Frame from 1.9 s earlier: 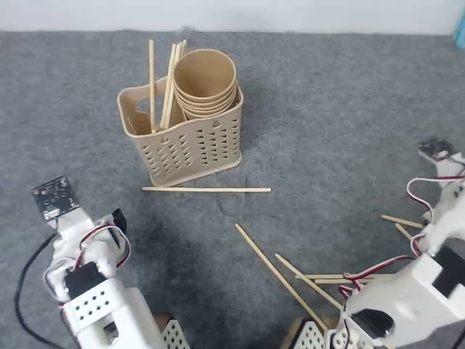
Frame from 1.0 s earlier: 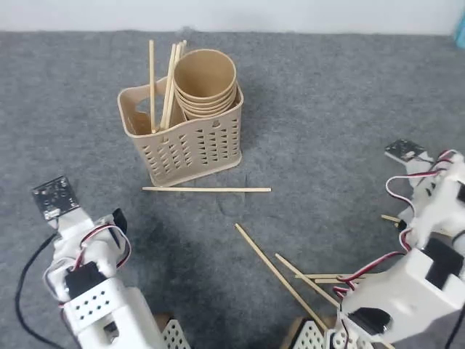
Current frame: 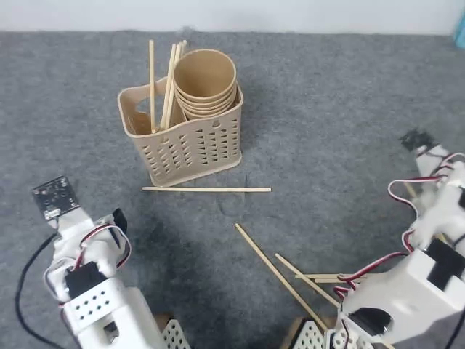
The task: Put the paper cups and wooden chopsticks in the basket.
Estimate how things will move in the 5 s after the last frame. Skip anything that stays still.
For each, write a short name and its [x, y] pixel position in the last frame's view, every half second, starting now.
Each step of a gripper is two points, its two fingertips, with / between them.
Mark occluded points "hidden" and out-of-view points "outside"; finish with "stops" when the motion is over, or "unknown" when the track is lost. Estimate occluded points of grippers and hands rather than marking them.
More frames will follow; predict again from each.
wooden chopstick: [441, 237] [424, 197] [353, 138] [238, 79] [173, 66] [169, 82] [166, 98] stops
right gripper: [424, 217]/[430, 213] [422, 163]/[428, 162] [365, 96]/[373, 98] [247, 33]/[259, 35] [197, 21]/[211, 21] [262, 71]/[282, 73] [327, 120]/[353, 125] [437, 183]/[457, 186] [450, 240]/[464, 242] [455, 247]/[464, 248] outside

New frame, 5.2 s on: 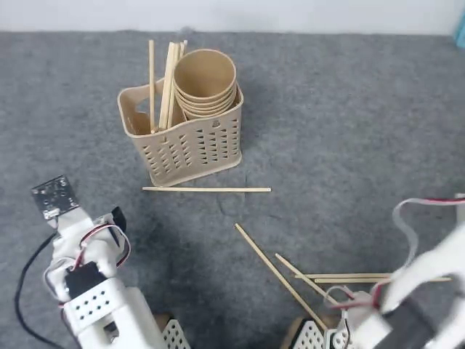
wooden chopstick: hidden [397, 171] [341, 143] [256, 102] [172, 60] [170, 89] [169, 100] stops
left gripper: [112, 211]/[118, 207] [112, 211]/[118, 207] [112, 211]/[118, 207] [112, 211]/[118, 207] [112, 211]/[118, 207] [112, 211]/[118, 207] [109, 207]/[115, 203] [114, 197]/[120, 193] [131, 192]/[137, 191] [136, 191]/[142, 189] [135, 190]/[142, 185]
right gripper: outside [398, 130]/[408, 131] [344, 98]/[354, 98] [263, 50]/[273, 49] [182, 1]/[192, 0] [179, 51]/[207, 43] [248, 144]/[276, 137] [319, 231]/[340, 228] [320, 247]/[340, 244] [317, 249]/[337, 245] [315, 250]/[335, 246]

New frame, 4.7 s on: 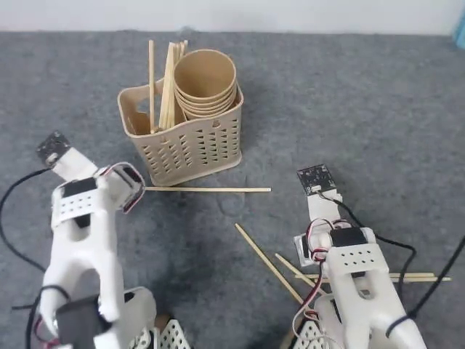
left gripper: [135, 189]/[141, 186] [134, 191]/[143, 184] [134, 193]/[147, 183] [136, 198]/[154, 192] [135, 205]/[155, 203] [140, 215]/[158, 216] [151, 227]/[168, 238] [159, 229]/[175, 246] [164, 224]/[180, 244] [169, 220]/[185, 242] [172, 215]/[186, 230]

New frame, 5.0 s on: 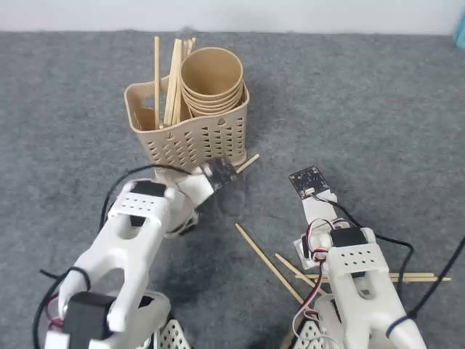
wooden chopstick: [209, 193] [209, 193] [218, 212] [228, 220] [239, 222] [243, 223] [243, 223] [243, 223] [241, 223] [238, 172] [167, 87]
left gripper: [172, 215]/[186, 230] [177, 216]/[182, 221] [182, 226]/[187, 232] [196, 226]/[202, 235] [214, 220]/[223, 233] [239, 213]/[250, 229] [264, 206]/[275, 223] [275, 205]/[283, 218] [275, 207]/[279, 214] [246, 158]/[250, 162] [166, 54]/[172, 56]
right gripper: [315, 252]/[334, 245] [315, 252]/[334, 245] [315, 252]/[334, 245] [315, 252]/[334, 245] [315, 252]/[334, 245] [327, 249]/[346, 245] [352, 240]/[371, 243] [362, 237]/[381, 243] stops

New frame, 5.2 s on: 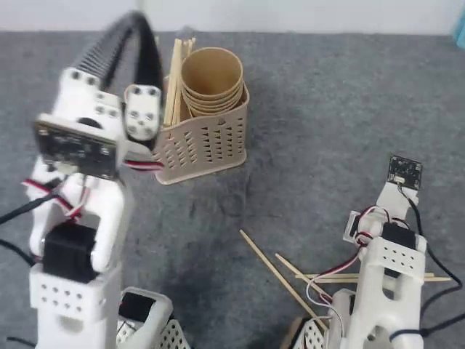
wooden chopstick: [139, 52] [153, 52] [211, 70] [211, 70] [211, 70] [207, 62] [201, 49] hidden [273, 70] stops
stack of brown paper cups: [211, 84] [211, 84] [211, 84] [211, 84] [211, 84] [210, 77] [208, 69] [210, 76] [211, 84] stops
left gripper: [134, 13]/[141, 13] [134, 21]/[141, 22] [139, 32]/[146, 33] [150, 28]/[163, 30] [177, 54]/[204, 64] [173, 73]/[208, 96] [172, 71]/[198, 93] [168, 83]/[184, 100] [154, 105]/[163, 114] [120, 120]/[129, 124] [87, 134]/[95, 134]

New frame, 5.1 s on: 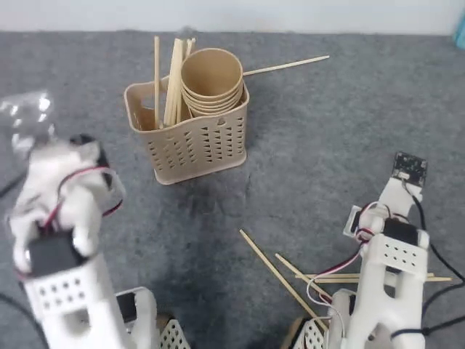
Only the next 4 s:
left gripper: [80, 137]/[89, 136] [63, 178]/[71, 176] [81, 201]/[88, 198] [90, 204]/[96, 202] [94, 203]/[101, 201] [94, 203]/[101, 201] [93, 202]/[99, 199] stops
right gripper: [361, 231]/[381, 238] [361, 185]/[382, 191] [350, 121]/[369, 124] [336, 117]/[357, 120] [320, 134]/[342, 134] [288, 179]/[311, 174] [252, 230]/[271, 219] [239, 245]/[255, 232] [238, 246]/[248, 238]

